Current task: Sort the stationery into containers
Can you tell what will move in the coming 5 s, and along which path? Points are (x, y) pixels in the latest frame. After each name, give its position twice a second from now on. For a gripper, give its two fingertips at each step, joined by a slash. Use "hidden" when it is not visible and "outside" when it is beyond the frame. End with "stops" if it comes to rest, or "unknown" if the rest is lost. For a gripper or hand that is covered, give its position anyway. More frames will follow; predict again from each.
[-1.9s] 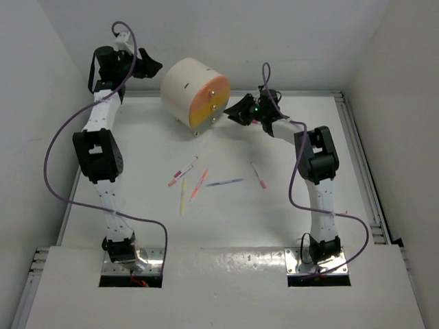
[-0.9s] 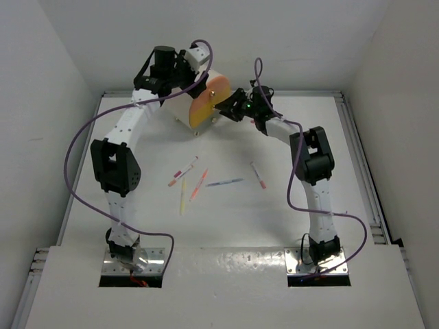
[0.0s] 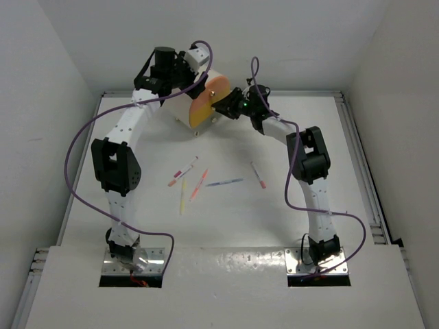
yellow drawer: (208, 108) (208, 108) (210, 109) (213, 109) (216, 110) stops
robot's left gripper: (191, 74)/(204, 88) (192, 76)/(204, 89) (192, 76)/(205, 88) (191, 75)/(204, 87) (191, 75)/(204, 87) (192, 74)/(206, 85) (168, 36)/(187, 47) (140, 91)/(157, 95) (139, 97)/(154, 98) stops
robot's right gripper: (213, 105)/(216, 109) (213, 106)/(214, 108) (216, 107)/(217, 109) (225, 113)/(227, 115) (231, 116)/(235, 122) (235, 115)/(241, 124) (263, 105)/(269, 108) (266, 112)/(272, 110) (264, 119)/(272, 114) (263, 127)/(270, 122) (266, 129)/(270, 126)

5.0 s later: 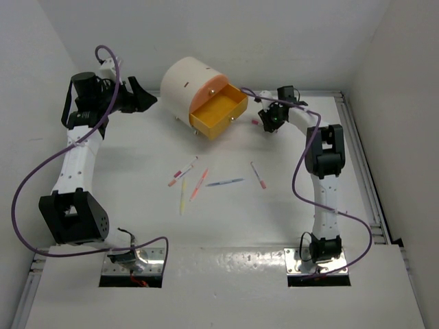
pink-capped white marker: (265, 126) (272, 141) (282, 150) (287, 151) (307, 157) (326, 161) (341, 166) (351, 168) (352, 168) (349, 167) (340, 166)
robot's left gripper: (140, 98)/(155, 98) (140, 99)/(154, 99) (139, 102)/(154, 103) (141, 105)/(155, 106) (141, 106)/(155, 107) (141, 108)/(155, 109) (141, 108)/(156, 109) (151, 108)/(164, 110) (150, 99)/(163, 101) stops
robot's right gripper: (266, 129)/(270, 126) (276, 140)/(277, 139) (288, 129)/(288, 129) (259, 119)/(262, 120) (289, 140)/(302, 141) (311, 156)/(332, 159) (313, 166)/(332, 169) (342, 160)/(355, 161) (342, 175)/(355, 178) (340, 171)/(350, 172) (338, 170)/(342, 170)

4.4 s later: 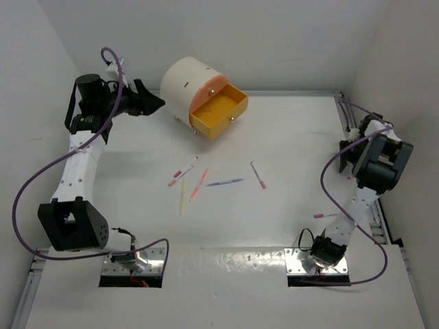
pink-capped white marker: (350, 167) (342, 166) (330, 164) (289, 146) (251, 104) (230, 97) (217, 113) (205, 107) stops
robot's left gripper: (151, 100)/(164, 101) (151, 100)/(164, 102) (150, 101)/(163, 102) (149, 101)/(162, 102) (148, 101)/(162, 102) (148, 101)/(161, 103) (151, 100)/(166, 105) (170, 129)/(180, 136) (167, 181)/(175, 187) (172, 176)/(178, 182) (173, 177)/(177, 180)
robot's right gripper: (341, 172)/(352, 173) (338, 170)/(343, 170) (334, 171)/(334, 171) (293, 157)/(293, 157) (249, 111)/(249, 112) (220, 97)/(220, 97) (217, 96)/(223, 103) (288, 90)/(294, 95) (318, 147)/(325, 151) (322, 159)/(330, 163) (322, 159)/(330, 163)

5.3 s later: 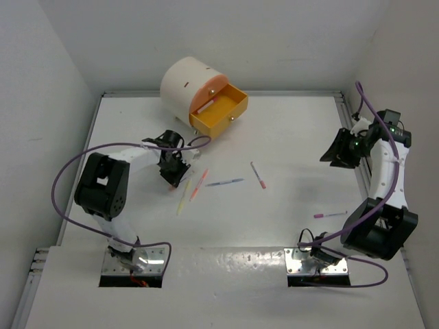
orange-capped white marker: (182, 181) (199, 143) (216, 112) (219, 114) (219, 119) stops
magenta-capped white marker: (331, 215) (331, 215) (331, 215) (331, 215) (331, 215) (331, 215) (331, 215) (331, 213) (327, 193) (291, 120) (243, 99)
robot's left gripper: (175, 183)/(177, 185) (193, 146)/(195, 148) (214, 106)/(216, 108) (210, 101)/(220, 111) (219, 85)/(227, 96) (220, 89)/(228, 100) (220, 94)/(228, 105) (217, 94)/(227, 107) (209, 100)/(219, 111) (197, 98)/(208, 108) (185, 101)/(201, 113)
robot's right gripper: (322, 160)/(329, 163) (322, 166)/(329, 169) (332, 177)/(341, 177) (339, 190)/(348, 188) (346, 205)/(352, 197) (341, 223)/(344, 214) (339, 215)/(341, 206) (336, 214)/(337, 210) (331, 195)/(331, 195) (291, 123)/(291, 123) (237, 104)/(237, 104)

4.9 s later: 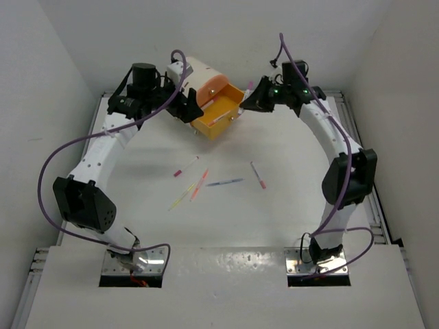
orange-capped white marker: (219, 119) (219, 118) (210, 110) hidden hidden (207, 108) stops
magenta-capped white marker: (246, 97) (224, 112) (209, 110) hidden hidden (207, 108) stops
crimson-capped white marker: (186, 167) (186, 167) (186, 167) (186, 166) (186, 166) (187, 166) (194, 144) (204, 115) (214, 94) (211, 102) (207, 107)
robot's left gripper: (187, 100)/(202, 112) (174, 103)/(191, 115) (203, 118)/(212, 131) (213, 136)/(218, 143) (177, 155)/(184, 160) (175, 165)/(182, 170) (178, 165)/(183, 168) (182, 164)/(183, 165) (209, 94)/(210, 95) (210, 101)/(217, 107) (187, 76)/(200, 85)
robot's right gripper: (242, 106)/(242, 106) (221, 98)/(227, 103) (242, 90)/(248, 96) (300, 122)/(305, 125) (288, 149)/(294, 151) (288, 150)/(293, 152) (287, 151)/(293, 153) (287, 150)/(293, 152) (286, 150)/(292, 152) (280, 151)/(285, 153) (264, 165)/(269, 164)

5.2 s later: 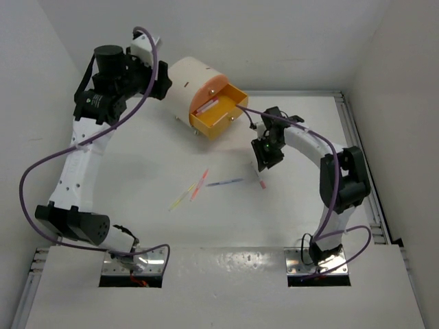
salmon-capped white marker: (258, 175) (258, 175) (258, 176) (259, 177) (249, 143) (227, 95) (217, 101) (210, 112) stops
robot's left gripper: (154, 74)/(171, 83) (151, 96)/(168, 102) (150, 95)/(167, 100) (151, 93)/(167, 99) (154, 91)/(170, 96) (157, 83)/(172, 88) (167, 74)/(182, 80) (184, 72)/(195, 77) (191, 73)/(199, 76) (192, 70)/(200, 73) (193, 77)/(201, 80)
robot's right gripper: (260, 170)/(267, 168) (257, 175)/(263, 172) (258, 176)/(262, 174) (261, 177)/(261, 177) (252, 137)/(252, 137) (226, 96)/(226, 96) (217, 90)/(223, 95) (239, 95)/(239, 96) (246, 114)/(246, 114) (240, 119)/(241, 119) (233, 112)/(233, 112)

